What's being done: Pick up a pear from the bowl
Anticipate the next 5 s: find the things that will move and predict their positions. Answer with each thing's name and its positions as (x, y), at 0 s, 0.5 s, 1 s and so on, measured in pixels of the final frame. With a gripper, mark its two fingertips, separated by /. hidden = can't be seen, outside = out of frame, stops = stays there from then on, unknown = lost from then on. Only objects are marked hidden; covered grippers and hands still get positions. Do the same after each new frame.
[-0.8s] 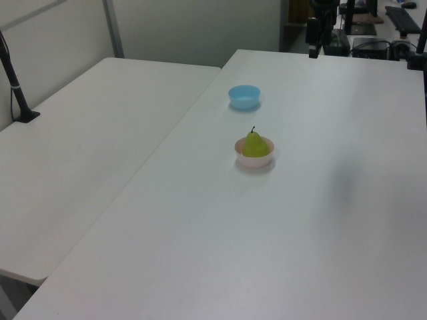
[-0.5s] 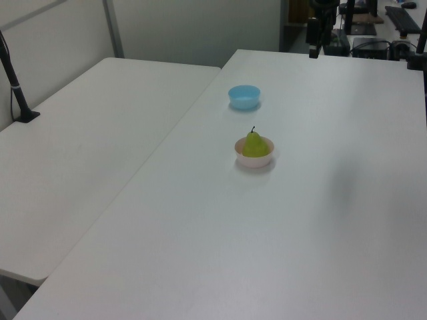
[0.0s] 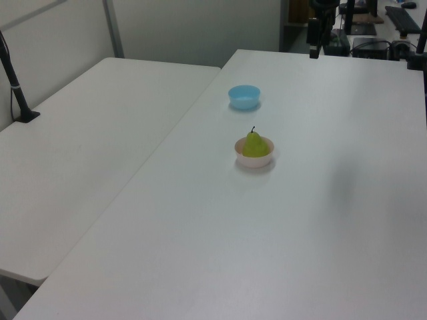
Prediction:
green pear: (255, 146) (255, 146) (255, 146) (255, 146) (255, 146) (255, 146) (255, 146) (254, 146) (253, 143) (255, 122) (264, 89)
gripper: (325, 46)/(314, 58) (309, 59)/(300, 72) (284, 86)/(279, 100) (271, 111)/(266, 127) (262, 128)/(257, 144) (258, 136)/(253, 152) (258, 139)/(254, 155) (255, 143)/(252, 154) (254, 142)/(250, 153) (258, 119)/(253, 129) (265, 83)/(259, 92)

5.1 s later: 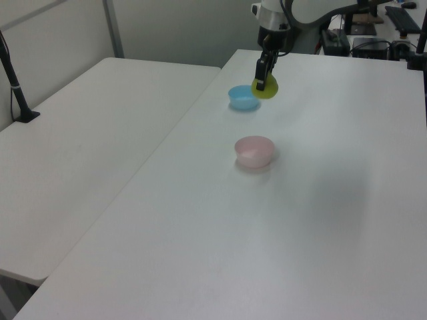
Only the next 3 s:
green pear: (265, 86) (272, 89) (266, 104) (263, 115) stops
gripper: (266, 81)/(260, 90) (275, 82)/(270, 90) (267, 99)/(262, 108) (265, 109)/(261, 119) (266, 104)/(259, 117) (279, 69)/(272, 82) (301, 48)/(296, 61)

